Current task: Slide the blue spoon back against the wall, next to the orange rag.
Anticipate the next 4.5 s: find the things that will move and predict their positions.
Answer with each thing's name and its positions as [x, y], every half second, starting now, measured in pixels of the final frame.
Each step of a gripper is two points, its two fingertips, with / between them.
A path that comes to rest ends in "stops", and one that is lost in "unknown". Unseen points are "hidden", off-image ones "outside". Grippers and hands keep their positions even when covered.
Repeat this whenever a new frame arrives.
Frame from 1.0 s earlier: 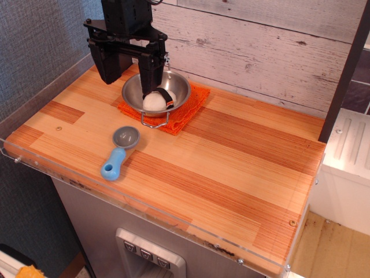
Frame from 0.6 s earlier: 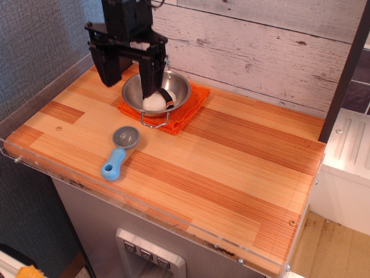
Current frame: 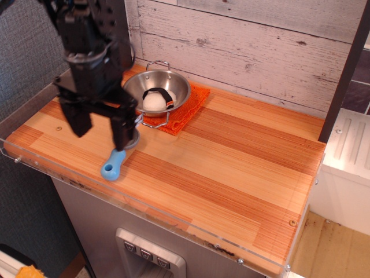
blue-handled spoon with gray scoop: [120, 152] [120, 152] [119, 148] [118, 144] [171, 106] [226, 109] [243, 125] [244, 130] [246, 136] [238, 134]
black robot gripper: [80, 136]/[120, 150] [88, 150]/[125, 164] [95, 155]/[123, 165] [101, 159]/[122, 167] [161, 120]/[182, 127] [213, 126]/[232, 132] [228, 142]/[247, 147] [218, 137]/[245, 146] [203, 125]/[244, 139] [158, 119]/[202, 128]

